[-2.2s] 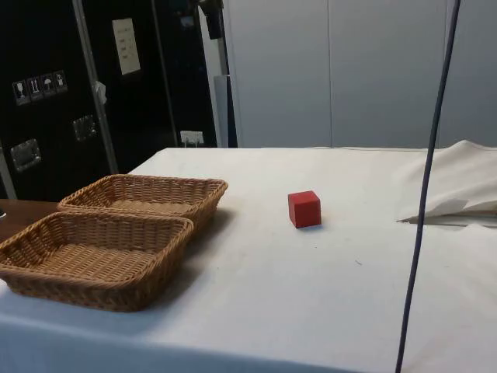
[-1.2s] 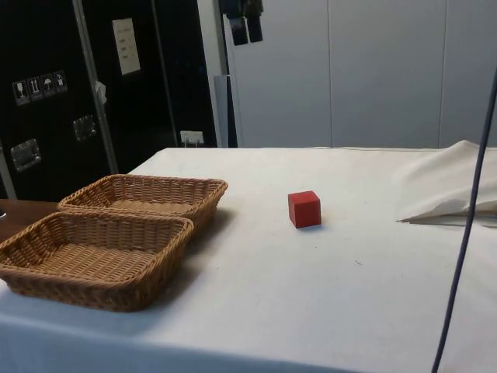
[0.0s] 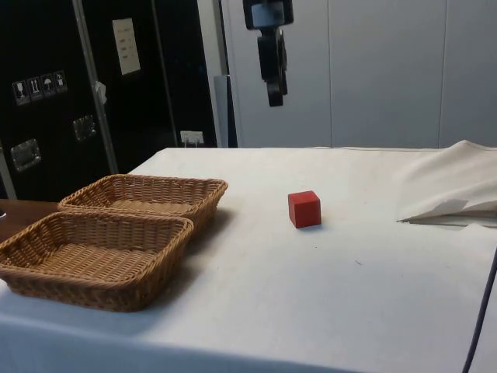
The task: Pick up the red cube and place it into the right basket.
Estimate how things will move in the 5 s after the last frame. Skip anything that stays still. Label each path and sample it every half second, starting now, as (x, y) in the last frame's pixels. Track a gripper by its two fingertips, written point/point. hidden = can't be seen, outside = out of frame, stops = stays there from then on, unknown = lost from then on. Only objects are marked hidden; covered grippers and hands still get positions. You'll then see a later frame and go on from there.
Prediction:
red cube: (304, 209) (304, 209) (304, 209) (304, 209) (304, 209) (304, 209) (305, 210) (304, 210) (296, 192) (284, 168) (264, 150)
black robot gripper: (276, 105)/(281, 93) (290, 130)/(289, 117) (304, 153)/(297, 139) (308, 174)/(297, 158) (309, 193)/(298, 175) (312, 212)/(300, 191) (311, 218)/(302, 201) (309, 219)/(301, 205) (300, 200)/(295, 188) (286, 176)/(284, 165) (265, 158)/(265, 147)

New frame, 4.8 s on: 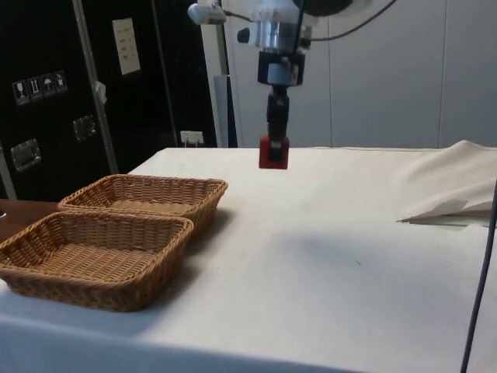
red cube: (273, 152) (251, 147) (233, 151) (213, 153) (191, 164) (172, 185) (164, 197) stops
black robot gripper: (275, 160)/(274, 149) (251, 155)/(252, 144) (232, 159)/(233, 147) (212, 162)/(215, 150) (189, 173)/(193, 161) (169, 193)/(175, 181) (160, 206)/(168, 193) (157, 205)/(169, 186) (154, 180)/(168, 163) (156, 157)/(172, 143) (158, 134)/(175, 124)

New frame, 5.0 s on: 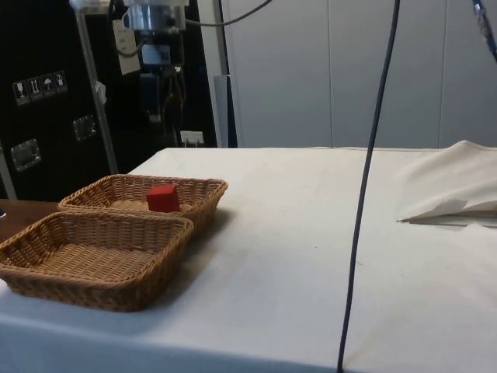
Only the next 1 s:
black robot gripper: (158, 134)/(175, 124) (169, 126)/(187, 116) (186, 124)/(204, 114)

